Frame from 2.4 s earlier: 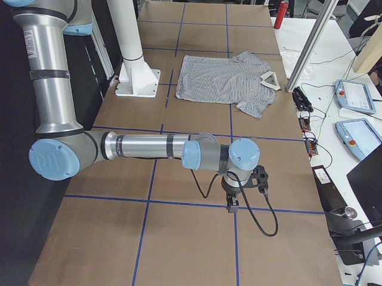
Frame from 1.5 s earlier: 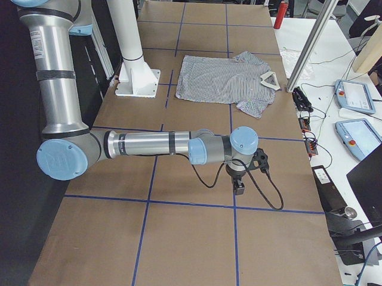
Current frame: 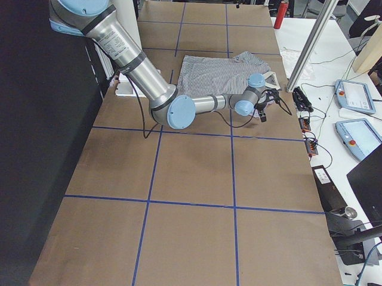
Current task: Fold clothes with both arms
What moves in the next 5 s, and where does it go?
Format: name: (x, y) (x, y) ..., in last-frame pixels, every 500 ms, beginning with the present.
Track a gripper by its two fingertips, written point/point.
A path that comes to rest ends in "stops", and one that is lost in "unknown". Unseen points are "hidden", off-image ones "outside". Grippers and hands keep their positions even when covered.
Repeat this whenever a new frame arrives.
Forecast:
robot's left gripper: (242, 4)/(238, 9) (242, 4)/(238, 9) (243, 4)/(239, 9) (244, 3)/(239, 9) (244, 4)/(239, 9) (244, 4)/(239, 9) (244, 3)/(239, 9) (244, 3)/(240, 9) (244, 12)/(241, 17) (247, 26)/(245, 31) (250, 38)/(251, 44)
robot's right gripper: (259, 110)/(262, 121) (257, 113)/(260, 122) (257, 115)/(259, 122) (259, 113)/(260, 116) (260, 107)/(260, 107) (259, 82)/(259, 82) (256, 77)/(256, 77) (254, 75)/(256, 80) (254, 71)/(258, 81) (256, 79)/(261, 91) (248, 89)/(254, 101)

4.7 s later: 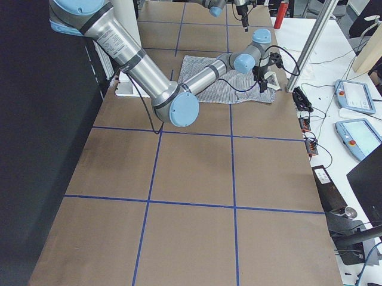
robot's left gripper: (249, 31)/(249, 36) (249, 43)/(250, 49) (246, 49)/(247, 55) (246, 50)/(247, 56) (246, 51)/(247, 56) (247, 54)/(247, 54) (246, 58)/(247, 58) (250, 71)/(250, 71) (249, 71)/(252, 73) (239, 65)/(243, 69) (227, 48)/(228, 53)
robot's right gripper: (253, 85)/(260, 96) (245, 91)/(250, 104) (242, 93)/(247, 106) (242, 93)/(247, 106) (242, 93)/(247, 106) (242, 94)/(247, 107) (241, 95)/(246, 107) (241, 93)/(246, 105) (240, 92)/(245, 105) (236, 92)/(239, 105) (209, 87)/(208, 98)

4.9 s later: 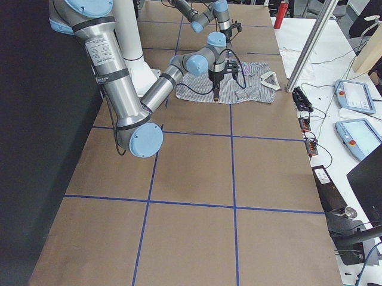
robot's left gripper: (230, 53)/(231, 58) (225, 40)/(224, 46) (224, 39)/(224, 45) (224, 39)/(224, 44) (224, 39)/(224, 44) (224, 39)/(224, 44) (222, 39)/(222, 44) (203, 44)/(207, 49) (189, 52)/(193, 58) (184, 54)/(189, 60) (184, 54)/(188, 59)
robot's right gripper: (218, 90)/(218, 102) (190, 83)/(186, 94) (181, 89)/(176, 99) (180, 92)/(176, 101) (180, 93)/(176, 100) (178, 96)/(178, 97) (178, 94)/(178, 94) (181, 86)/(181, 86) stops

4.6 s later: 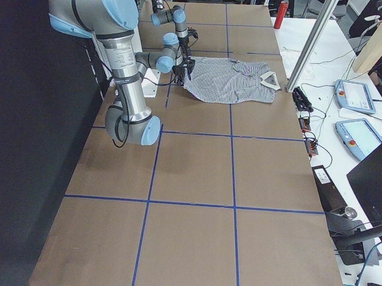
striped polo shirt: (228, 80) (228, 80) (228, 80) (228, 80) (226, 80) (218, 82) (212, 83) (212, 84) (217, 85) (222, 85) (226, 86)
robot's left gripper: (184, 54)/(188, 60) (184, 54)/(188, 59) (185, 56)/(187, 59) (185, 57)/(185, 57) (183, 55)/(183, 55) (175, 55)/(175, 55) (168, 50)/(168, 50) (176, 47)/(176, 47) (204, 45)/(204, 45) (225, 51)/(225, 51) (239, 55)/(239, 55)
robot's right gripper: (183, 85)/(182, 86) (183, 85)/(183, 85) (183, 85)/(183, 86) (183, 86)/(183, 86) (181, 89)/(181, 89) (169, 91)/(169, 91) (156, 88)/(156, 88) (175, 84)/(175, 84) (208, 90)/(208, 90) (234, 93)/(234, 93) (249, 98)/(249, 98)

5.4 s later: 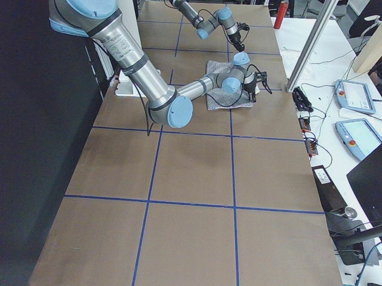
striped polo shirt: (230, 86) (231, 86) (231, 86) (231, 86) (231, 86) (231, 86) (231, 86) (231, 86) (231, 86) (225, 89) (211, 96)
robot's left gripper: (243, 56)/(243, 56) (244, 56)/(244, 56) (244, 56)/(245, 56) (244, 52)/(248, 54) (240, 45)/(246, 47) (238, 42)/(244, 44) stops
robot's right gripper: (254, 101)/(254, 101) (255, 101)/(255, 101) (255, 100)/(255, 102) (252, 96)/(252, 106) (224, 99)/(225, 111) (208, 103)/(209, 113) (210, 101)/(210, 108) (211, 103)/(212, 110) (212, 107)/(212, 109) (211, 108)/(211, 108) (190, 117)/(190, 117)

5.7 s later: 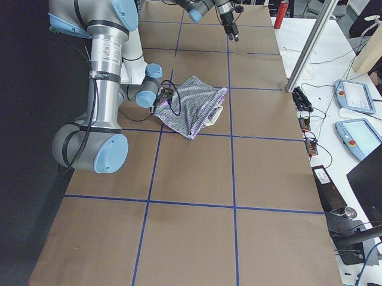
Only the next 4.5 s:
striped polo shirt: (191, 107) (191, 107) (190, 108) (190, 108) (190, 108) (190, 108) (191, 107) (197, 99) (204, 92) (213, 87)
robot's left gripper: (227, 43)/(232, 44) (199, 57)/(205, 60) (192, 66)/(199, 70) (192, 71)/(199, 75) (190, 74)/(196, 79) (191, 76)/(195, 80) (193, 78)/(193, 78) (203, 73)/(203, 73) (225, 67)/(225, 67) (247, 71)/(247, 71)
robot's right gripper: (152, 109)/(151, 112) (167, 93)/(165, 105) (187, 90)/(188, 102) (194, 89)/(196, 100) (195, 87)/(197, 98) stops

